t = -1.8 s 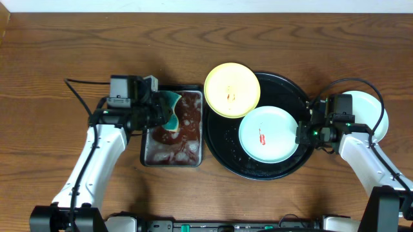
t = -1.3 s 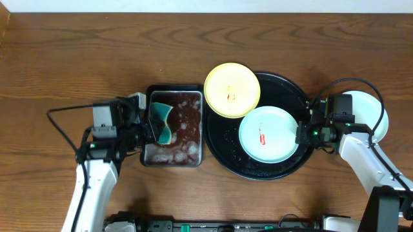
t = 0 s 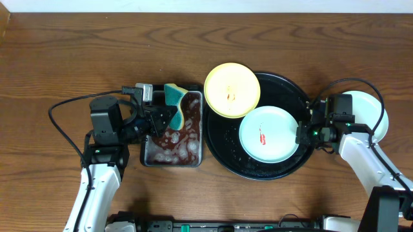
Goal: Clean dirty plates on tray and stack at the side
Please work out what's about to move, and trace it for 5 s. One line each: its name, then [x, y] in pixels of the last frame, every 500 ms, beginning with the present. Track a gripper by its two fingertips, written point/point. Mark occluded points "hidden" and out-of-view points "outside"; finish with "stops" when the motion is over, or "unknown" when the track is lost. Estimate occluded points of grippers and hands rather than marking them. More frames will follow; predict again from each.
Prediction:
green and yellow sponge: [175, 106] [175, 106] [176, 108] [184, 113] [225, 111] [258, 120] [264, 122] [263, 113] [265, 116] [266, 119] [265, 125]
robot's left gripper: [177, 104]/[179, 104] [178, 104]/[179, 104] [178, 104]/[179, 104] [186, 127]/[188, 128] [229, 101]/[231, 102] [273, 129]/[274, 129] [260, 130]/[262, 130] [270, 116]/[271, 117] [262, 132]/[263, 132] [272, 122]/[274, 123] [269, 128]/[271, 129]

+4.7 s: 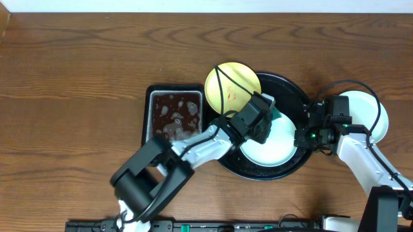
green and yellow sponge: [267, 120] [260, 126] [238, 121] [197, 123] [188, 124] [189, 125] [190, 125] [190, 125] [190, 125] [188, 125] [186, 126]
pale green plate: [268, 138] [268, 138] [268, 139] [268, 139] [268, 137] [272, 130] [277, 122] [267, 117] [270, 113] [300, 110] [344, 110]
robot's left gripper: [273, 121]/[274, 122] [267, 137]/[269, 138] [240, 121]/[242, 122] [194, 108]/[197, 108] [193, 113]/[195, 113] [193, 114]/[196, 114] [193, 114]/[197, 114] [193, 114]/[197, 114] [194, 114]/[197, 114] [192, 114]/[195, 114] [188, 116]/[191, 116]
robot's right gripper: [297, 137]/[297, 137] [297, 137]/[297, 137] [296, 132]/[299, 132] [293, 132]/[300, 133] [294, 134]/[294, 134] [303, 123]/[303, 123] [307, 115]/[307, 115] [289, 107]/[289, 107] [291, 102]/[291, 102] [322, 108]/[322, 108] [374, 127]/[374, 127]

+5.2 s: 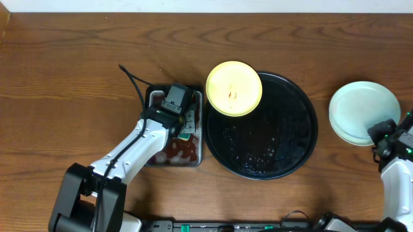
pale green plate: [365, 111] [358, 118] stops
yellow plate: [234, 89] [234, 89] [234, 89] [234, 89] [234, 89] [234, 89] [234, 90] [235, 95] [235, 100] [245, 114] [252, 124]
robot's left gripper: [187, 117]/[191, 117] [180, 116]/[197, 116] [179, 116]/[195, 116] [188, 121]/[189, 121] [178, 115]/[196, 116] [184, 118]/[186, 118] [178, 118]/[195, 118] [179, 120]/[197, 120] [179, 121]/[197, 121] [179, 121]/[197, 121] [175, 120]/[193, 120]
robot's right gripper: [384, 133]/[384, 133] [364, 109]/[372, 121] [291, 101]/[307, 102] [280, 104]/[296, 102] [272, 104]/[290, 100] [261, 84]/[278, 80] [254, 90]/[267, 87] [255, 91]/[263, 90] [259, 90]/[259, 90] [281, 114]/[281, 114] [280, 121]/[280, 121]

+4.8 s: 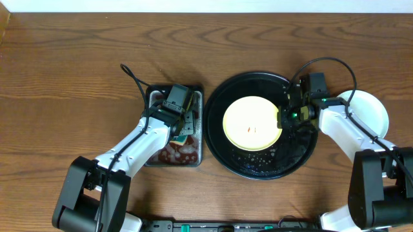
green and yellow sponge: [181, 131] [183, 130] [184, 128] [184, 128] [183, 128] [179, 117] [174, 107] [169, 103] [166, 100] [171, 99] [177, 97]
robot's left gripper: [176, 119]/[195, 119] [183, 121]/[184, 121] [174, 115]/[191, 115] [179, 119]/[189, 118] [185, 120]/[186, 120] [183, 106]/[185, 106] [176, 100]/[177, 100] [168, 108]/[169, 108] [170, 96]/[171, 96] [178, 95]/[179, 95] [178, 95]/[179, 95]

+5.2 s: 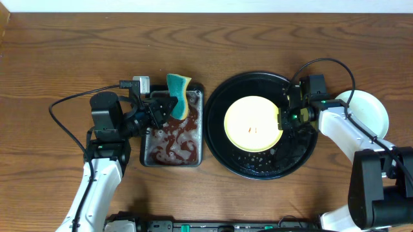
green and yellow sponge: [179, 97] [179, 97] [185, 103] [197, 112] [238, 117] [248, 126] [247, 117] [247, 119] [240, 112] [247, 120] [235, 115]
robot's left gripper: [178, 95]/[179, 96] [178, 95]/[179, 96] [182, 110]/[183, 110] [188, 108]/[190, 109] [242, 115]/[244, 115] [251, 129]/[253, 129] [244, 118]/[245, 118] [254, 122]/[255, 122] [240, 115]/[242, 115] [254, 123]/[256, 123] [240, 116]/[242, 116]

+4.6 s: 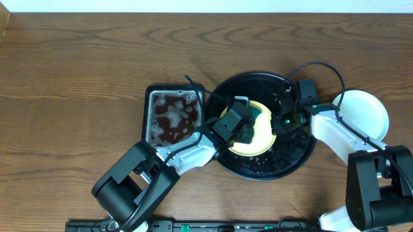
green and yellow sponge: [249, 122] [232, 113] [208, 121] [185, 129] [183, 130] [182, 132] [181, 134] [180, 135] [178, 135] stops
yellow plate: [247, 128] [247, 128] [247, 128] [247, 128] [266, 112] [282, 102] [286, 94] stops
robot's left gripper: [254, 123]/[255, 124] [237, 113]/[238, 114] [190, 109]/[191, 109] [181, 120]/[195, 120] [177, 125]/[195, 125] [185, 126]/[187, 126] [175, 125]/[195, 126] [180, 133]/[185, 133] [175, 131]/[190, 132] [175, 113]/[193, 113] [181, 117]/[183, 118]
robot's right gripper: [274, 125]/[274, 125] [274, 125]/[274, 125] [273, 124]/[275, 124] [274, 122]/[274, 122] [299, 102]/[299, 102] [305, 97]/[305, 97] [305, 93]/[305, 93] stops

